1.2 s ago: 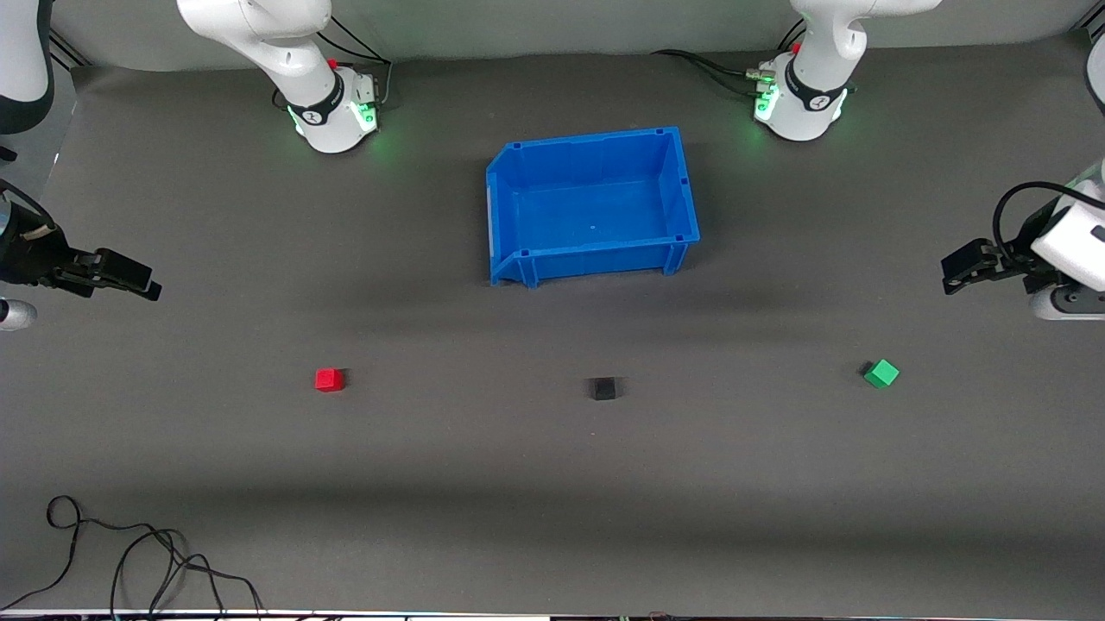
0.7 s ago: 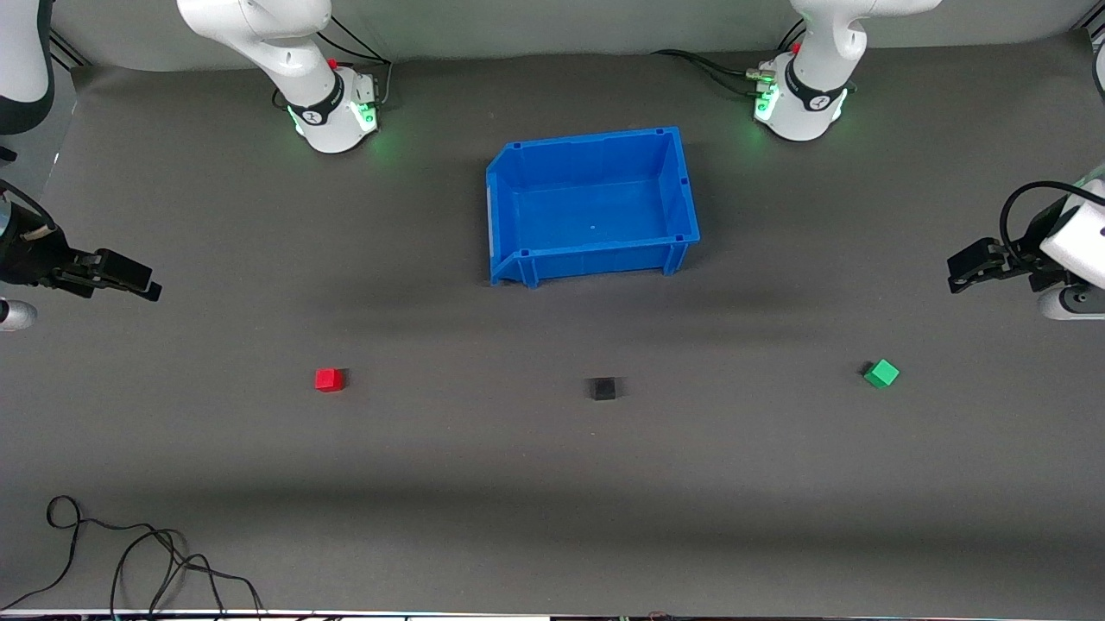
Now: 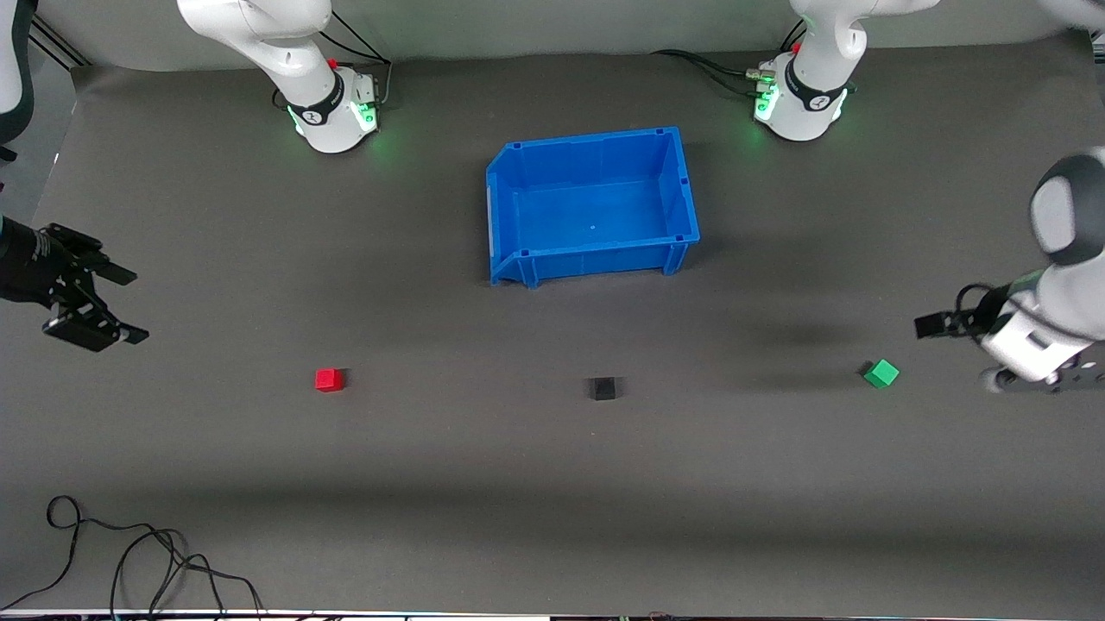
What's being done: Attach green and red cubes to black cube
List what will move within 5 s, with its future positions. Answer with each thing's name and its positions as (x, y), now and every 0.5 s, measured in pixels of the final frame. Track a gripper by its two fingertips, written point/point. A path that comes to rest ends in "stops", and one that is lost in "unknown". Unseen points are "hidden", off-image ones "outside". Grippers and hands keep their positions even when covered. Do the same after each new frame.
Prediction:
red cube: (328, 379) (328, 379) (328, 379) (328, 379) (328, 379) (327, 378) (337, 389) (399, 393) (476, 393) (548, 393) (565, 391)
green cube: (882, 373) (882, 373) (882, 373) (882, 373) (879, 375) (878, 382) (840, 397) (779, 397) (715, 389) (656, 383) (642, 383)
robot's left gripper: (920, 334)/(981, 330) (883, 375)/(935, 375) (876, 380)/(919, 374) (876, 387)/(913, 372) (868, 392)/(889, 375) (872, 393)/(885, 383) (848, 411)/(859, 397) (759, 406)/(764, 387) (705, 393)/(705, 375) (660, 391)/(659, 373) (645, 395)/(642, 377)
robot's right gripper: (134, 283)/(143, 337) (189, 299)/(183, 359) (272, 337)/(271, 386) (313, 354)/(312, 398) (327, 361)/(327, 395) (328, 369)/(328, 388) (329, 378)/(328, 398) (407, 392)/(406, 413) (502, 390)/(504, 410) (547, 386)/(549, 405) (570, 384)/(572, 403)

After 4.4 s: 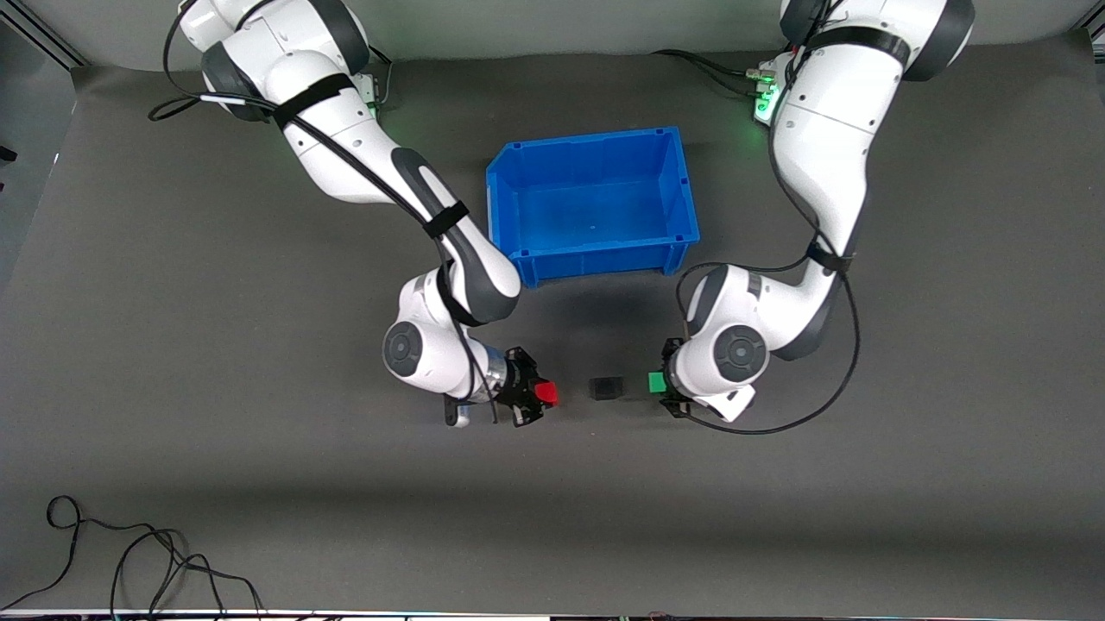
red cube: (546, 393) (563, 392) (580, 390) stops
green cube: (658, 383) (644, 383) (630, 383) stops
robot's left gripper: (664, 392)/(663, 374) (646, 394)/(643, 376) (635, 392)/(633, 375) (631, 395)/(628, 377) (630, 406)/(626, 369) (685, 420)/(691, 369) (785, 389)/(817, 343) (898, 314)/(958, 300) (931, 300)/(999, 291) stops
robot's right gripper: (543, 387)/(546, 406) (568, 383)/(570, 402) (581, 384)/(582, 402) (586, 379)/(588, 398) (576, 379)/(579, 422) (497, 390)/(509, 437) (339, 364)/(369, 408) (220, 327)/(267, 359) (94, 296)/(154, 310) (67, 293)/(133, 296) (74, 289)/(139, 291)

